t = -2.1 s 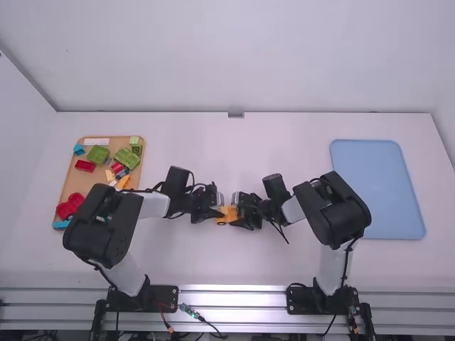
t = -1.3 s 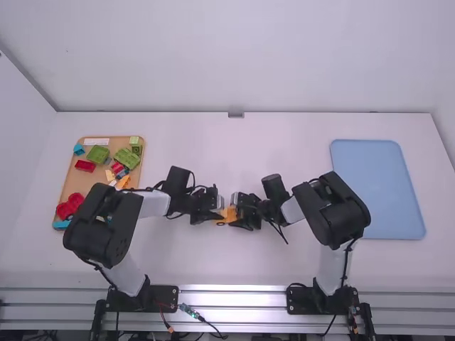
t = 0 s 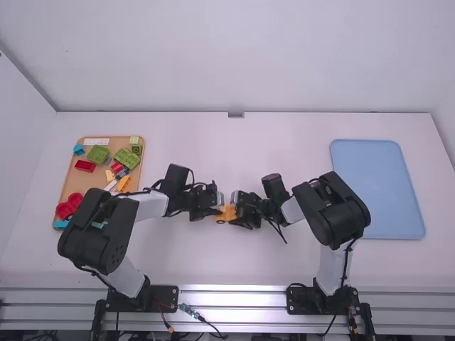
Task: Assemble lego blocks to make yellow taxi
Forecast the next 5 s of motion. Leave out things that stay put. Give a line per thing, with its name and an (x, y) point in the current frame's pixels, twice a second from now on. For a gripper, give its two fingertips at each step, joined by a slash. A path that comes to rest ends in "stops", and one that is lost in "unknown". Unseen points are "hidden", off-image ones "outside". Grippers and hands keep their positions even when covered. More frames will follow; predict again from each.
robot's left gripper: (221, 204)/(221, 210) (221, 205)/(221, 211) (222, 207)/(222, 214) (222, 207)/(222, 213) (222, 208)/(222, 215) (222, 208)/(222, 217) (221, 207)/(222, 220) (221, 211)/(221, 216) (220, 199)/(221, 226) (222, 204)/(222, 205) (222, 210)/(222, 210)

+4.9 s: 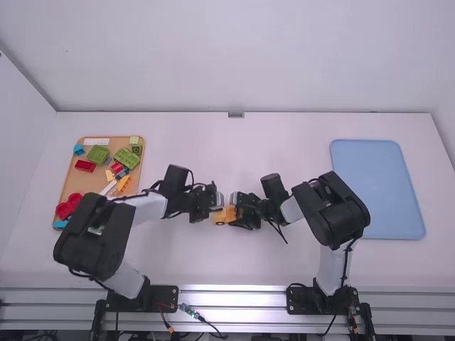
yellow lego car chassis: (228, 215) (227, 216) (227, 215) (230, 209) (234, 205) stops
yellow curved lego brick: (220, 212) (219, 212) (219, 211) (223, 205) (228, 200) stops
robot's left gripper: (222, 209)/(222, 209) (224, 214)/(224, 214) (224, 211)/(224, 211) (206, 178)/(216, 203) (189, 169)/(204, 194) (179, 168)/(196, 190) (152, 174)/(177, 183) (94, 170)/(121, 160) (85, 170)/(110, 162) (96, 180)/(113, 174) (104, 181)/(118, 177)
robot's right gripper: (230, 222)/(231, 206) (230, 222)/(231, 206) (230, 221)/(231, 206) (230, 217)/(233, 202) (237, 216)/(243, 192) (259, 224)/(269, 200) (276, 213)/(292, 191) (271, 193)/(291, 173) (270, 187)/(291, 168) stops

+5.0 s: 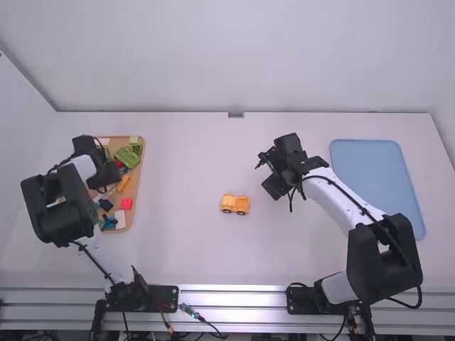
small yellow lego brick: hidden hidden hidden hidden hidden hidden (200, 160) (207, 161) (216, 163) stops
robot's left gripper: (104, 181)/(118, 177) (103, 183)/(115, 178) (105, 181)/(111, 178) (105, 181)/(110, 179) (100, 171)/(104, 169) (106, 162)/(110, 160) (169, 159)/(174, 160) (206, 165)/(210, 169) (217, 164)/(221, 167) stops
robot's right gripper: (271, 187)/(292, 167) (271, 187)/(292, 167) (271, 187)/(292, 167) (271, 187)/(292, 167) (271, 187)/(292, 167) (256, 173)/(278, 156) (243, 156)/(261, 146) (229, 157)/(237, 147) (222, 164)/(232, 156) (216, 164)/(223, 157) (217, 163)/(222, 158)

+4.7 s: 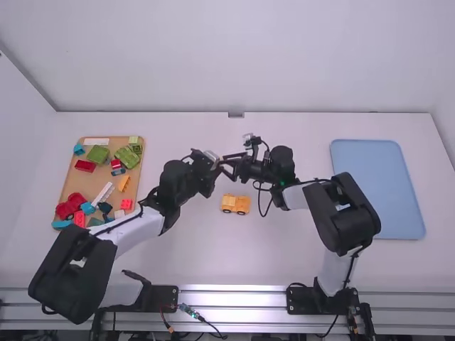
small yellow lego brick: (218, 164) (218, 165) (218, 166) (229, 167) (247, 170) (270, 190) (272, 199) (270, 204) stops
robot's left gripper: (217, 164)/(221, 167) (217, 164)/(222, 167) (217, 163)/(224, 168) (210, 164)/(231, 182) (205, 171)/(223, 191) (194, 158)/(211, 180) (192, 147)/(210, 170) stops
robot's right gripper: (216, 164)/(222, 158) (217, 162)/(221, 159) (217, 162)/(220, 160) (221, 161)/(224, 158) (246, 164)/(251, 162) (266, 183)/(273, 181) (269, 199)/(276, 197) (264, 196)/(272, 195) (271, 193)/(277, 198) (273, 205)/(275, 212) (269, 189)/(273, 215)

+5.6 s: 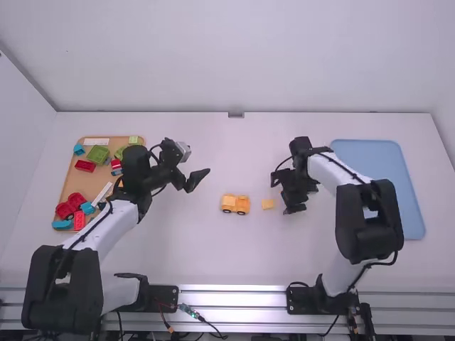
small yellow lego brick: (268, 204) (268, 204) (268, 204) (268, 204) (268, 204) (268, 204) (268, 204) (268, 204) (268, 203) (264, 199) (258, 193)
robot's left gripper: (189, 148)/(208, 169) (189, 147)/(208, 169) (184, 143)/(204, 164) (189, 151)/(206, 174) (208, 174)/(212, 204) (226, 186)/(225, 214) (226, 183)/(227, 212) (226, 187)/(227, 215) (228, 187)/(228, 214) (236, 187)/(236, 211) (238, 188)/(238, 202)
robot's right gripper: (273, 188)/(284, 213) (280, 163)/(308, 166) (281, 169)/(299, 150) (276, 195)/(274, 167) (272, 204)/(270, 176) (266, 213)/(268, 190) (267, 218)/(267, 196) (265, 211)/(265, 200) (265, 209)/(265, 201) (265, 209)/(265, 202) (259, 198)/(258, 191)

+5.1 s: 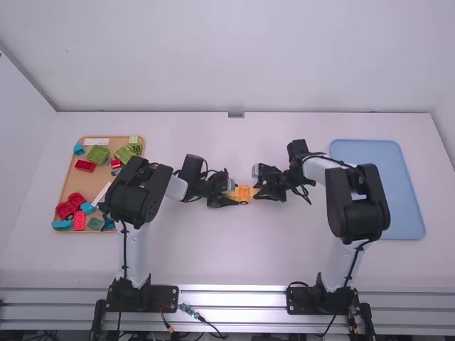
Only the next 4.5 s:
small yellow lego brick: (257, 192) (244, 189) (241, 189) (240, 191) (240, 194) (241, 194) (241, 195) stops
robot's right gripper: (255, 196)/(255, 189) (241, 194)/(242, 187) (240, 193)/(241, 185) (240, 195)/(240, 187) (240, 198)/(240, 190) (241, 196)/(241, 189) (241, 198)/(241, 191) stops

